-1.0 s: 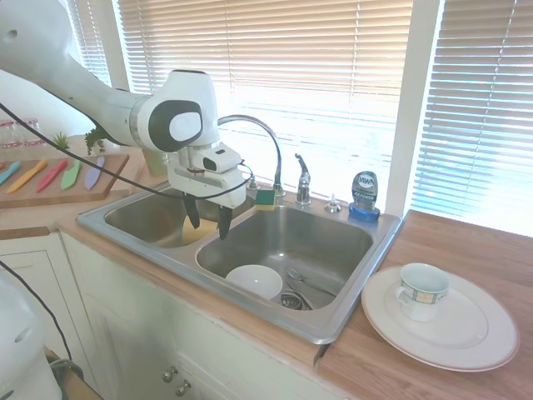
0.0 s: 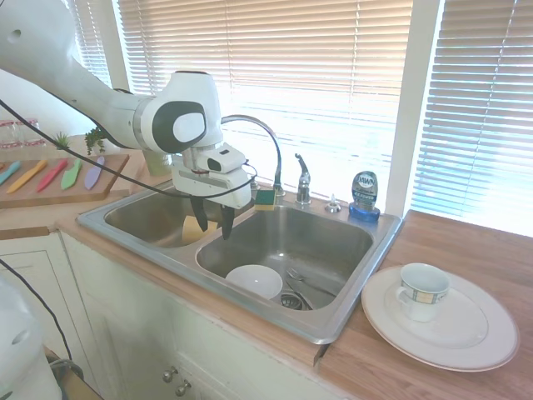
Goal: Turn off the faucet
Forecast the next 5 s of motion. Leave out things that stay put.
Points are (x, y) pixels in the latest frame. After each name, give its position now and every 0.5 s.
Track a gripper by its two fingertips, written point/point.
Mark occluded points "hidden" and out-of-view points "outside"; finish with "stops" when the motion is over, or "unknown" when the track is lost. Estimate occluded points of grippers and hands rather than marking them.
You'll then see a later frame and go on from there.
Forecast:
chrome faucet lever handle: (303, 168) (303, 168) (303, 168) (303, 168) (303, 168) (303, 168) (301, 172) (299, 176) stops
gripper: (229, 236)/(206, 227) (224, 235)/(212, 230) (232, 219)/(230, 218) (273, 177)/(273, 177) (290, 151)/(290, 151) (303, 150)/(303, 150) (301, 158)/(301, 158) (294, 167)/(294, 167) (293, 169)/(293, 169) (278, 179)/(278, 179) (260, 209)/(260, 209)

